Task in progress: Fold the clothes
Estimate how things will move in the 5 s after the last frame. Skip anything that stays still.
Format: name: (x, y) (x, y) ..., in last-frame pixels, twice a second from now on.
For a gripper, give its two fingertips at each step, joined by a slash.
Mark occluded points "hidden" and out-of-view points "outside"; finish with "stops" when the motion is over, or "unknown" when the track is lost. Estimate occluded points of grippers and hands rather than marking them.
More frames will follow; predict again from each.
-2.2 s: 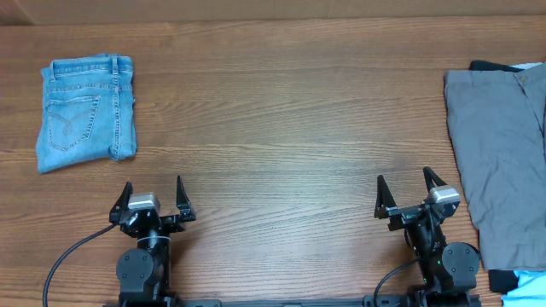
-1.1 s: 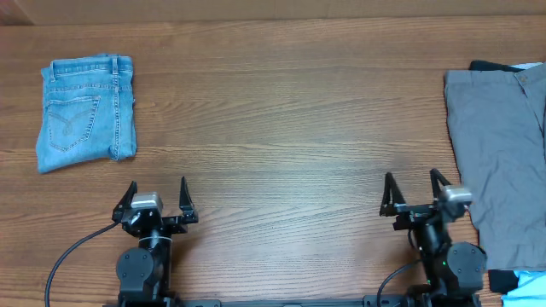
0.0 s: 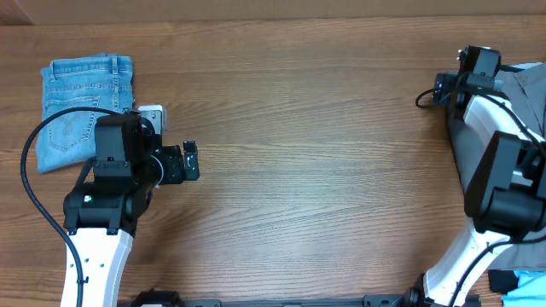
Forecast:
gray shorts: (508, 167) (508, 162) (475, 144) (346, 150) (333, 158) (333, 158) (333, 158) (350, 154) (355, 153) (355, 153) (339, 145)
robot's left gripper: (149, 152)/(195, 149) (149, 152)/(195, 149) (149, 152)/(195, 149) (149, 151)/(195, 149) (179, 126)/(223, 130) (217, 140)/(255, 143) (217, 141)/(255, 144) (217, 141)/(255, 144) (221, 119)/(259, 123) (284, 54)/(314, 62) (285, 54)/(285, 54)
robot's right gripper: (447, 86)/(487, 91) (462, 99)/(469, 100) (381, 71)/(381, 71) (246, 171)/(250, 165) (339, 98)/(386, 93) (398, 151)/(434, 166) (386, 162)/(401, 169) (464, 93)/(477, 101) (429, 114)/(452, 125) (443, 112)/(474, 127) (445, 112)/(474, 127)

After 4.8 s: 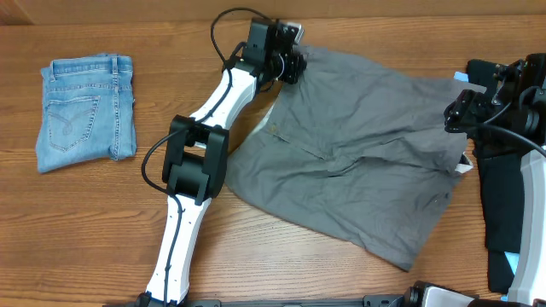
gray shorts: (355, 153) (306, 130) (290, 123) (290, 123) (290, 123) (290, 123) (286, 126) (279, 132) (272, 146) (275, 153) (278, 154)
robot's left gripper: (304, 62)/(305, 62) (190, 56)/(196, 55) (171, 99)/(215, 93) (178, 189)/(224, 175) (186, 223)/(220, 198) (189, 202)/(218, 176) (193, 208)/(211, 194) (191, 213)/(211, 197) (181, 224)/(192, 217) (169, 225)/(193, 206) (234, 272)/(254, 241)
robot's right gripper: (445, 112)/(474, 127) (444, 113)/(474, 128) (419, 139)/(447, 155) (396, 175)/(422, 191) (374, 194)/(397, 210) (364, 194)/(385, 207) (369, 196)/(379, 202) (370, 200)/(374, 204) (387, 171)/(387, 172) (411, 154)/(411, 154) (406, 155)/(406, 155)

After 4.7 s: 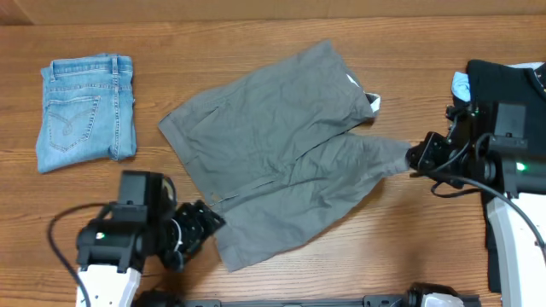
gray shorts: (278, 154) (278, 154) (278, 154) (278, 154) (275, 154) (264, 149) (260, 137) (257, 133) (252, 134) stops
robot's left gripper: (199, 243)/(221, 219) (233, 277)/(253, 241) (234, 265)/(250, 229) (237, 272)/(252, 237) (227, 247)/(227, 247) (176, 219)/(179, 217) (153, 170)/(159, 162) (148, 128)/(151, 125) (102, 111)/(133, 89) (177, 157)/(197, 149) (175, 165)/(197, 156)
robot's right gripper: (408, 154)/(408, 154) (406, 155)/(406, 155) (406, 158)/(406, 158) (406, 158)/(406, 158) (406, 158)/(406, 159) (400, 138)/(400, 138) (354, 79)/(354, 79) (339, 69)/(339, 69) (369, 92)/(400, 102) (343, 120)/(365, 130) (341, 124)/(368, 135)

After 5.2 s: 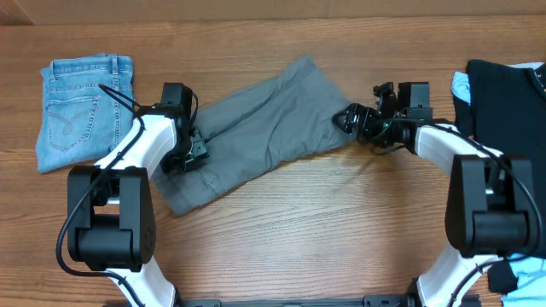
gray shorts: (252, 134) (292, 128) (307, 139) (312, 140) (312, 140) (312, 140) (312, 140) (327, 130) (311, 129) (286, 132) (262, 135)
robot's left gripper: (175, 165)/(197, 156) (198, 160)/(224, 149) (224, 122)/(243, 110) (222, 126)/(246, 114) (240, 101)/(241, 100) (231, 125)/(248, 115) (215, 155)/(239, 147) (200, 170)/(226, 163) (192, 150)/(221, 139) (153, 153)/(183, 134) (154, 153)/(184, 135)
robot's right gripper: (333, 121)/(357, 131) (382, 123)/(383, 123) (390, 178)/(396, 184) (406, 129)/(434, 148) (408, 131)/(431, 147) (410, 129)/(439, 147) (384, 148)/(411, 165) (406, 124)/(406, 124) (384, 105)/(385, 105) (244, 133)/(255, 130) (192, 152)/(214, 139)

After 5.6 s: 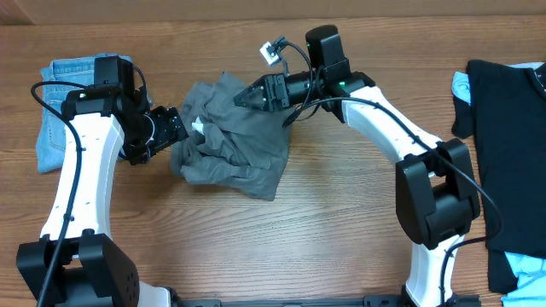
gray shorts: (233, 139) (232, 140) (226, 142) (222, 143) (222, 143) (219, 145) (206, 149) (199, 149) (202, 149) (207, 149) (229, 153)
robot's left gripper: (156, 151)/(187, 135) (259, 122)/(264, 123) (211, 164)/(213, 164) (201, 165)/(203, 165) (180, 150)/(186, 149) (255, 91)/(260, 92) (219, 109)/(236, 99) (189, 111)/(216, 103) (194, 195)/(219, 186) (178, 176)/(207, 165) (169, 212)/(208, 196)
robot's right gripper: (237, 102)/(245, 101) (335, 119)/(351, 122) (292, 109)/(300, 108) (242, 133)/(250, 130) (245, 135)/(258, 135) (318, 89)/(342, 92) (326, 103)/(351, 106) (328, 105)/(354, 108) (277, 112)/(284, 109) (241, 118)/(248, 113) (276, 179)/(287, 178)

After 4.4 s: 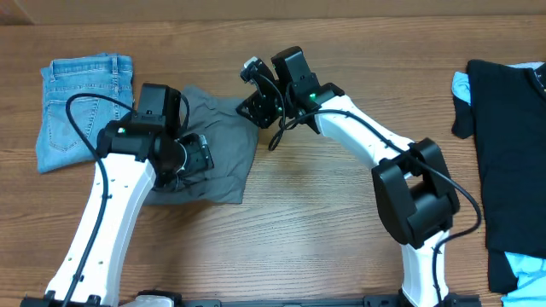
gray shorts: (202, 148) (229, 153) (229, 153) (232, 149) (188, 130) (83, 96) (81, 117) stops
robot's left gripper: (179, 171)/(208, 160) (171, 199)/(209, 184) (185, 221)/(216, 195) (183, 200)/(203, 169) (168, 134)/(169, 134) (48, 84)/(49, 84) outside/(37, 109) (100, 104)/(127, 87) (132, 115)/(183, 111) (116, 204)/(168, 194) (128, 217)/(176, 207)
robot's right gripper: (239, 111)/(246, 105) (278, 176)/(286, 175) (279, 129)/(294, 126) (291, 132)/(306, 130) (316, 113)/(332, 112) (326, 109)/(342, 108) (325, 109)/(342, 108) (319, 86)/(356, 85) (363, 65)/(404, 69) (389, 154)/(435, 155) (378, 169)/(421, 174)

